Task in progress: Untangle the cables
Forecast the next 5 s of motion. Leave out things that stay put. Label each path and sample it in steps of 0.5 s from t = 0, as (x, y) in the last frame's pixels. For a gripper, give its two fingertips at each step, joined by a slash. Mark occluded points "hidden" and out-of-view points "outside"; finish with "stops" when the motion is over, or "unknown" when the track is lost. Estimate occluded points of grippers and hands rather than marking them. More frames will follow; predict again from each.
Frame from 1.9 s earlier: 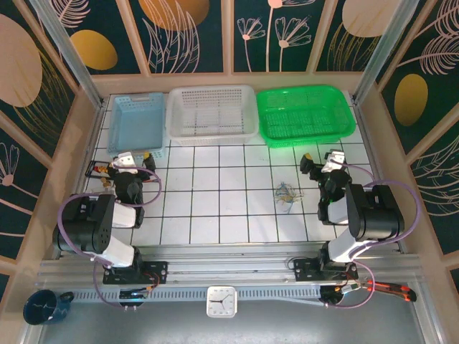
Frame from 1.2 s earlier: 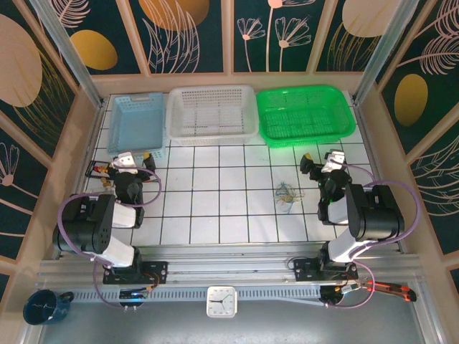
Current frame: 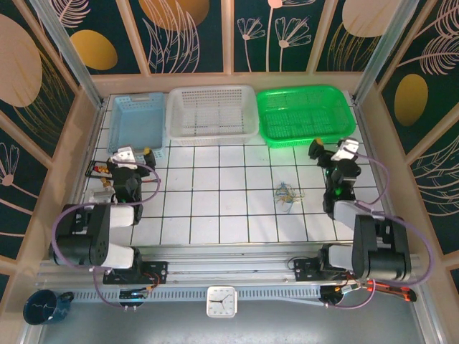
tangled cable bundle: (288, 196) (288, 196) (288, 196) (261, 192) (249, 190) (246, 189) (243, 188) stops
yellow cable: (288, 196) (288, 196) (288, 196) (262, 193) (249, 192) (247, 192) (245, 191) (243, 190) (244, 186) stops
robot's left gripper: (118, 154)/(144, 149) (121, 128)/(147, 123) (175, 151)/(196, 150) (180, 155)/(200, 152) stops
robot's right gripper: (319, 140)/(344, 146) (311, 137)/(327, 148) (281, 178)/(298, 190) (258, 182)/(274, 194) (225, 152)/(240, 161) (248, 169)/(264, 178) (246, 188)/(261, 198) (240, 190)/(255, 200) (241, 164)/(256, 174) (253, 174)/(266, 183) (256, 170)/(263, 181)

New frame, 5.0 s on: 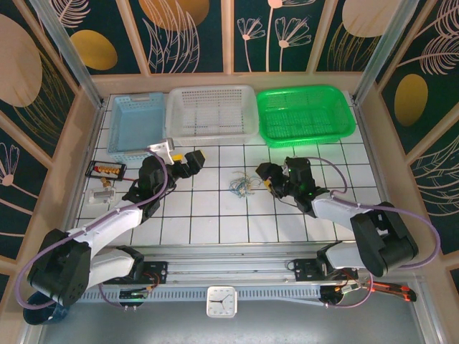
tangled cable bundle: (242, 186) (242, 186) (242, 186) (238, 184) (235, 182) (231, 180) (230, 180) (226, 178) (225, 176) (226, 173) (228, 173)
yellow cable: (244, 186) (244, 186) (244, 186) (240, 184) (236, 183) (232, 181) (230, 180) (227, 179) stops
robot's left gripper: (182, 155)/(201, 151) (183, 156)/(201, 152) (183, 156)/(202, 153) (183, 157)/(202, 154) (204, 164)/(223, 166) (208, 168)/(228, 173) (209, 169)/(228, 175) (214, 168)/(232, 174) (221, 171)/(230, 174) (222, 172)/(229, 175) (216, 175)/(229, 180)
robot's right gripper: (257, 171)/(263, 181) (254, 173)/(259, 184) (257, 172)/(259, 180) (258, 169)/(258, 169) (251, 153)/(251, 153) (235, 159)/(235, 159) (232, 162)/(232, 162) (227, 161)/(228, 161) (224, 160)/(224, 160) (234, 139)/(234, 139) (242, 136)/(242, 136)

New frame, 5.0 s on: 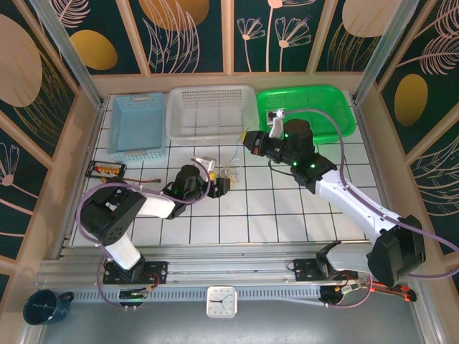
tangled cable bundle: (228, 173) (233, 175) (235, 176) (232, 174) (230, 171) (240, 170) (241, 175) (240, 176) (240, 176) (240, 171) (236, 168)
yellow cable: (228, 176) (233, 177) (235, 177) (232, 176) (230, 173) (240, 173) (240, 177) (240, 178) (240, 178) (239, 173) (235, 171)
robot's left gripper: (216, 175)/(229, 180) (213, 168)/(232, 175) (227, 158)/(241, 165) (228, 170)/(235, 173) (225, 174)/(234, 178) (217, 171)/(233, 178) (219, 171)/(232, 177) (223, 174)/(236, 179) (228, 176)/(237, 179) (235, 174)/(236, 174) (232, 178)/(232, 178)
robot's right gripper: (242, 136)/(242, 136) (241, 141)/(241, 141) (231, 148)/(231, 148) (233, 123)/(233, 123) (247, 110)/(247, 110) (247, 122)/(247, 122) (243, 127)/(244, 127) (239, 130)/(239, 130) (236, 132)/(236, 132) (236, 132)/(236, 132) (253, 116)/(253, 116)

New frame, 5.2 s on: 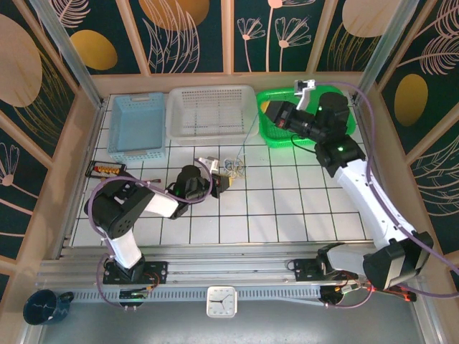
tangled cable bundle: (235, 167) (237, 168) (227, 173) (224, 179) (221, 183) stops
yellow cable: (234, 170) (235, 171) (227, 176) (222, 181) (219, 186) (219, 186) (219, 186) (219, 186) (219, 185) (219, 184) (219, 178)
robot's left gripper: (230, 178)/(230, 178) (228, 179)/(228, 179) (221, 181)/(222, 182) (205, 166)/(222, 169) (204, 168)/(221, 171) (198, 165)/(213, 164) (200, 164)/(212, 163) (196, 166)/(209, 164) (200, 167)/(207, 167) (206, 165)/(206, 165) (213, 149)/(213, 149)
robot's right gripper: (263, 105)/(263, 106) (283, 95)/(283, 95) (257, 153)/(257, 153) (263, 176)/(263, 176) (263, 180)/(263, 180) (274, 177)/(274, 177) (276, 177)/(276, 177) (276, 177)/(276, 177) (276, 177)/(276, 177) (273, 175)/(276, 176) (269, 166)/(279, 168)

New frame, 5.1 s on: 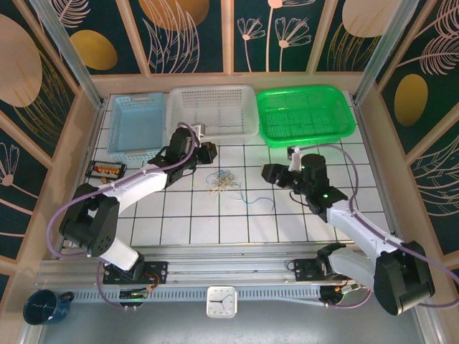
tangled cable bundle: (224, 182) (227, 178) (229, 176) (230, 174) stops
yellow cable: (219, 177) (222, 170) (225, 160) (225, 145) (209, 136) (175, 135) (141, 135) (131, 140) (134, 146) stops
robot's left gripper: (214, 148)/(214, 148) (224, 140)/(224, 140) (228, 134)/(228, 134) (223, 98)/(223, 98) (191, 78)/(191, 78) (129, 74)/(129, 74) (117, 92)/(117, 92) (108, 101)/(130, 88) (146, 107)/(166, 98) (193, 168)/(209, 159) (204, 168)/(215, 160)
robot's right gripper: (262, 168)/(272, 170) (228, 166)/(240, 164) (223, 166)/(232, 164) (231, 169)/(239, 169) (231, 167)/(241, 166) (235, 158)/(247, 158) (246, 163)/(258, 163) (249, 168)/(261, 168) (245, 172)/(257, 172) (232, 166)/(245, 165) (229, 167)/(240, 167)

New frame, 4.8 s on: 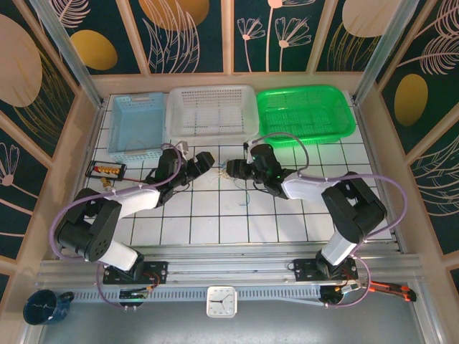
tangled cable bundle: (229, 172) (229, 172) (229, 172) (229, 172) (229, 174) (234, 173) (239, 174) (242, 175) (244, 175) stops
robot's left gripper: (200, 167)/(212, 158) (208, 170)/(217, 162) (209, 171)/(217, 165) (214, 169)/(216, 168) (219, 163)/(219, 163) (228, 154)/(228, 154) (233, 150)/(233, 150) (236, 149)/(236, 149) (232, 147)/(232, 147) stops
robot's right gripper: (229, 165)/(240, 165) (229, 164)/(240, 164) (229, 164)/(239, 164) (231, 167)/(241, 167) (234, 172)/(244, 173) (241, 168)/(251, 168) (241, 165)/(252, 164) (236, 166)/(246, 166) (243, 171)/(253, 172) (256, 152)/(264, 155) (251, 150)/(258, 154)

